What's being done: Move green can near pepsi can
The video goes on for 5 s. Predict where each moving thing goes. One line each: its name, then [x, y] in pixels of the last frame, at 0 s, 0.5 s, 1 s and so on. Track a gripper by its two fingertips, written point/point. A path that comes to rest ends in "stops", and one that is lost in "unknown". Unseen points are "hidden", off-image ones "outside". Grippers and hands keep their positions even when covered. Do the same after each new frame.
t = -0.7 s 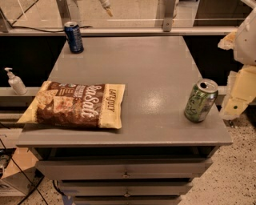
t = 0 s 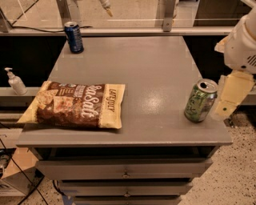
green soda can: [201, 100] [201, 100] [200, 100] [197, 99] [189, 94] [189, 95] [183, 87] [173, 76] [161, 67] [151, 61] [144, 58]
robot gripper: [218, 118]/[220, 91] [211, 119]/[214, 94] [202, 116]/[204, 95] [193, 110]/[194, 93] [186, 103]/[187, 88] [186, 104]/[187, 88] [180, 95]/[181, 80] [170, 83]/[171, 69] [158, 74]/[159, 61] [147, 67]/[149, 55] [140, 64]/[142, 52]

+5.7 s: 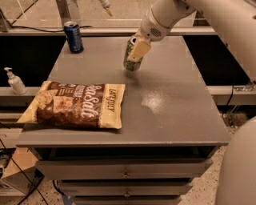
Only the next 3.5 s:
green soda can: [134, 54] [124, 50] [114, 47] [107, 47] [100, 47] [95, 47] [94, 46] [93, 46]
robot gripper: [131, 60]/[133, 49] [121, 57]/[123, 46] [110, 54]/[112, 43] [104, 53]/[106, 43] [97, 53]/[99, 43] [92, 52]/[94, 43] [90, 51]/[93, 42] [89, 50]/[92, 41]

